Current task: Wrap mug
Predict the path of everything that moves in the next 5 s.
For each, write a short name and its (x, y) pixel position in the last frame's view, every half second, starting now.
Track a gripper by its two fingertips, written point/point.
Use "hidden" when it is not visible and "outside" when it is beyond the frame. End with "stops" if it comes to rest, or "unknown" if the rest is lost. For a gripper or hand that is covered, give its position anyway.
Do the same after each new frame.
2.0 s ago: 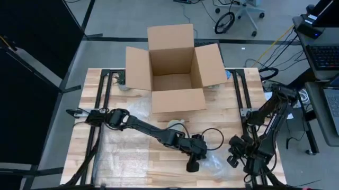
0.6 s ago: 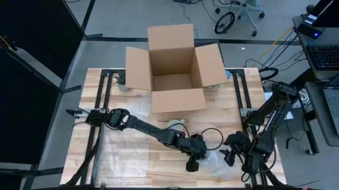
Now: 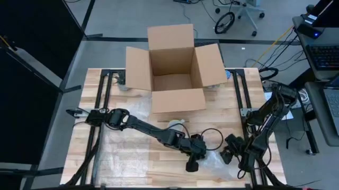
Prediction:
clear bubble wrap sheet: (214, 163) (215, 163) (216, 164) (216, 165) (216, 165) (217, 165) (217, 166) (217, 167) (216, 168) (213, 161) (212, 154)
left gripper: (203, 157)/(203, 155) (203, 158)/(203, 155) (203, 158)/(203, 156) (203, 158)/(203, 156) (203, 158)/(203, 156) (202, 158)/(202, 156) (201, 159)/(202, 157) (200, 160)/(201, 158) (199, 160)/(200, 156) (200, 159)/(202, 149) (203, 156)/(205, 148)
right gripper: (221, 156)/(220, 153) (221, 157)/(220, 154) (221, 159)/(221, 154) (230, 162)/(228, 152) (231, 164)/(229, 152) (222, 163)/(223, 157) (217, 161)/(218, 157) (213, 158)/(214, 156) (210, 159)/(210, 157) (211, 156)/(210, 151) (215, 154)/(212, 147)

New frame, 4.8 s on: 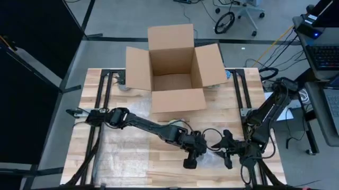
clear bubble wrap sheet: (212, 155) (212, 152) (213, 153) (213, 157) (212, 162) (211, 161) stops
left gripper: (202, 157)/(204, 148) (205, 155)/(206, 148) (206, 155)/(207, 150) (206, 156)/(208, 153) (206, 156)/(207, 154) (204, 155)/(204, 153) stops
right gripper: (213, 153)/(211, 147) (217, 155)/(213, 147) (218, 157)/(213, 147) (218, 159)/(214, 149) (218, 162)/(215, 151) (220, 163)/(217, 151) (226, 157)/(223, 144) (229, 148)/(229, 134) (226, 146)/(227, 135) (223, 149)/(221, 142) (218, 147)/(216, 144)

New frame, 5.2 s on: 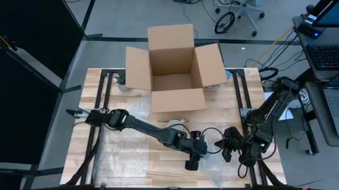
clear bubble wrap sheet: (210, 159) (210, 159) (210, 159) (210, 159) (211, 162) (213, 165) (213, 165) (213, 165) (214, 166) (214, 168) (217, 168)
right gripper: (216, 145)/(215, 144) (219, 138)/(217, 132) (217, 141)/(216, 137) (215, 144)/(214, 142) (211, 147)/(210, 145) (207, 153)/(206, 151) (205, 155)/(205, 153) (205, 155)/(205, 153) (207, 154)/(206, 152) (208, 154)/(208, 151) (213, 155)/(213, 149)

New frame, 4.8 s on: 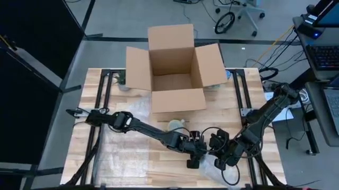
right gripper: (209, 154)/(209, 151) (219, 156)/(219, 147) (229, 158)/(228, 146) (225, 161)/(227, 154) (223, 159)/(224, 153) (220, 156)/(221, 152) (219, 153)/(219, 151) (220, 149)/(220, 141) (217, 142)/(217, 135) stops

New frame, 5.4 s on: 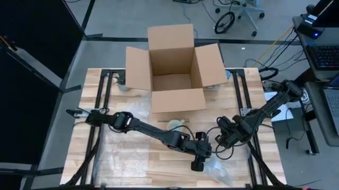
left gripper: (207, 158)/(208, 155) (203, 159)/(204, 153) (194, 169)/(195, 161) (195, 169)/(195, 160) (195, 168)/(196, 158) (197, 168)/(198, 157) (200, 166)/(200, 155) (201, 164)/(201, 153) (204, 162)/(205, 153) (207, 160)/(208, 155) (207, 159)/(208, 157)
right gripper: (217, 140)/(217, 134) (217, 141)/(218, 133) (217, 141)/(218, 133) (216, 144)/(217, 135) (216, 146)/(216, 137) (215, 148)/(214, 140) (210, 154)/(209, 150) (208, 158)/(206, 155) (208, 159)/(207, 156) (209, 159)/(208, 156) (210, 160)/(209, 154)

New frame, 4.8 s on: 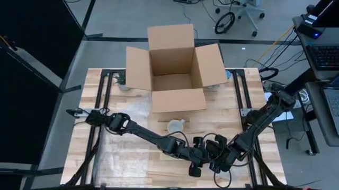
left gripper: (208, 159)/(208, 157) (207, 159)/(207, 157) (207, 159)/(207, 157) (207, 159)/(207, 157) (207, 159)/(207, 157) (207, 159)/(207, 157) (207, 159)/(207, 157) (205, 159)/(206, 156) (202, 160)/(204, 154) (201, 161)/(203, 153) (206, 160)/(207, 153)
right gripper: (209, 159)/(208, 156) (212, 160)/(211, 153) (217, 155)/(217, 146) (225, 152)/(223, 141) (227, 160)/(225, 148) (220, 161)/(219, 150) (214, 163)/(212, 153) (211, 163)/(210, 154) stops

